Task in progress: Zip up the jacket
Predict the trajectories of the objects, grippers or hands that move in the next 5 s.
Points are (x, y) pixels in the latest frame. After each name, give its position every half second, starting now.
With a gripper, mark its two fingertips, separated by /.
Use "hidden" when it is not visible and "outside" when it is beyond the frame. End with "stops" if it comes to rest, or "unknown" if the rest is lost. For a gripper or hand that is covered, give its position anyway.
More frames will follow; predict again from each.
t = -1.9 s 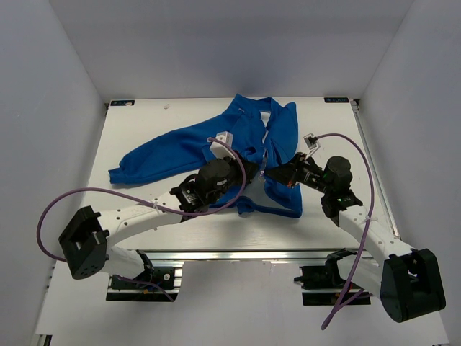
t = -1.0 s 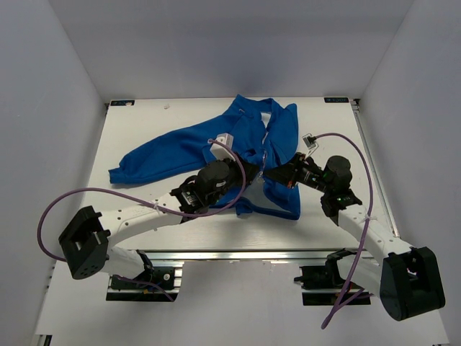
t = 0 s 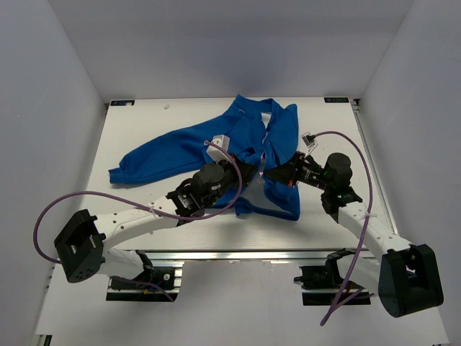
robot's left gripper: (256, 166)/(256, 166) (257, 166)/(257, 166) (257, 166)/(257, 166) (257, 166)/(257, 166) (258, 167)/(258, 167) (257, 170)/(257, 170) (258, 173)/(258, 173) (258, 177)/(258, 177) (259, 185)/(259, 185) (257, 204)/(257, 204) (259, 198)/(259, 198)
robot's right gripper: (264, 172)/(264, 172) (264, 170)/(264, 170) (266, 168)/(266, 168) (265, 170)/(265, 170) (265, 171)/(265, 171) (265, 170)/(265, 170) (265, 169)/(265, 169) (265, 167)/(265, 167) (266, 175)/(266, 175) (270, 172)/(274, 172) (261, 188)/(277, 182)

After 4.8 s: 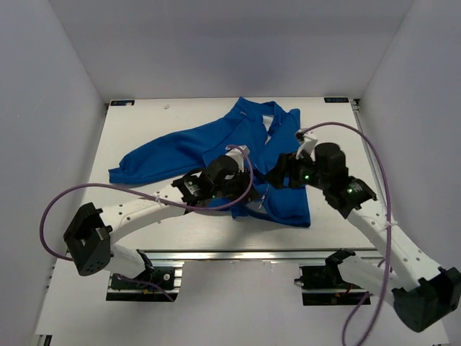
robot's left gripper: (259, 196)/(259, 196) (258, 202)/(258, 202) (256, 201)/(256, 201) (256, 201)/(256, 201) (256, 201)/(256, 201) (254, 201)/(254, 201) (254, 202)/(254, 202) (251, 204)/(251, 204) (249, 203)/(249, 203) (247, 207)/(247, 207) (231, 225)/(231, 225)
robot's right gripper: (264, 176)/(280, 172) (257, 210)/(271, 204) (252, 219)/(264, 216) (251, 215)/(259, 214) (254, 215)/(260, 214) (251, 212)/(257, 211) (256, 211)/(256, 211) (260, 207)/(260, 207) (260, 201)/(260, 201) (270, 182)/(270, 182) (280, 144)/(280, 144)

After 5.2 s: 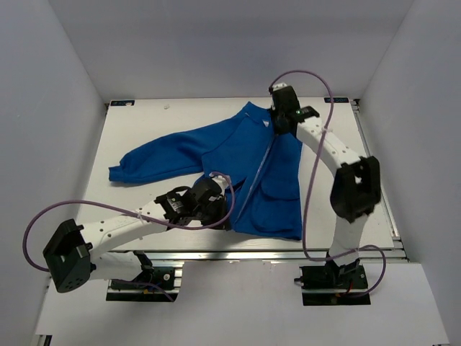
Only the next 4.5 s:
robot's left gripper: (230, 228)/(230, 228) (230, 230)/(230, 230) (205, 205)/(229, 205) (206, 153)/(228, 151) (202, 152)/(222, 153) (207, 154)/(207, 154) (195, 149)/(198, 149) (178, 135)/(200, 133) (170, 159)/(192, 152) (178, 171)/(199, 164)
robot's right gripper: (281, 128)/(281, 128) (282, 112)/(282, 112) (276, 92)/(296, 89) (290, 139)/(309, 142) (287, 149)/(299, 152) (294, 149)/(294, 149) (297, 148)/(298, 148) (300, 134)/(318, 137) (308, 167)/(329, 173) (308, 180)/(328, 189)

